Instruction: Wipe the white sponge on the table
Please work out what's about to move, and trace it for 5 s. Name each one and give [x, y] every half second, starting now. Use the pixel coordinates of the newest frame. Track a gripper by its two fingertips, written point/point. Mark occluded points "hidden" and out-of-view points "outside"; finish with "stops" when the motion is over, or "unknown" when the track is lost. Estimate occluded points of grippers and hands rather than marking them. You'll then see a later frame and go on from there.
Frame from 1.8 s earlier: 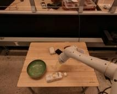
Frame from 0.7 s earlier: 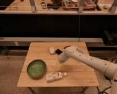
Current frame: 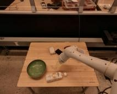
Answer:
white sponge: [52, 51] [52, 51] [52, 51] [52, 51] [52, 51] [52, 51] [52, 51] [52, 51] [52, 51] [52, 52] [52, 58]
robot's right gripper: [55, 67]/[58, 57] [55, 67]/[58, 57] [56, 55]/[58, 45] [55, 52]/[55, 42] [53, 52]/[53, 42] [54, 53]/[53, 44] [53, 54]/[51, 44] [52, 53]/[50, 45] [52, 54]/[51, 48] [52, 51]/[52, 50] [52, 56]/[52, 55]

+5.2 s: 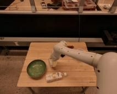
white sponge: [52, 63] [53, 72] [53, 71] [55, 70] [58, 69] [63, 67] [64, 63] [58, 63] [56, 64] [60, 65] [64, 67]
plastic bottle with white label: [55, 77] [56, 81] [56, 82] stops
robot's right gripper: [51, 60]/[51, 60] [53, 70]/[53, 70] [53, 70]/[53, 69] [54, 68]/[54, 67] [57, 67]/[57, 67] [63, 65]/[63, 65] [63, 62]/[63, 61] [57, 60]/[57, 60] [54, 64]/[53, 63] [57, 68]/[57, 67] [64, 68]/[64, 67]

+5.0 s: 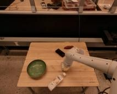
white sponge: [64, 67] [61, 64] [59, 61] [56, 62] [58, 66] [63, 66] [67, 64] [65, 61] [59, 62] [57, 65] [65, 66]
robot's right gripper: [64, 68]/[64, 67] [66, 63]/[66, 63] [60, 61]/[60, 60] [56, 63]/[56, 62] [58, 68]/[58, 67] [64, 69]/[64, 68] [68, 65]/[68, 65] [65, 61]/[65, 61] [57, 63]/[57, 62] [56, 68]/[56, 67] [65, 68]/[65, 68]

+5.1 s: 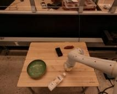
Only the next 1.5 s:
white sponge: [67, 67] [69, 64] [64, 61] [57, 62]
robot's right gripper: [67, 68]/[66, 67] [68, 64]/[68, 64] [63, 61]/[63, 61] [55, 62]/[55, 61]

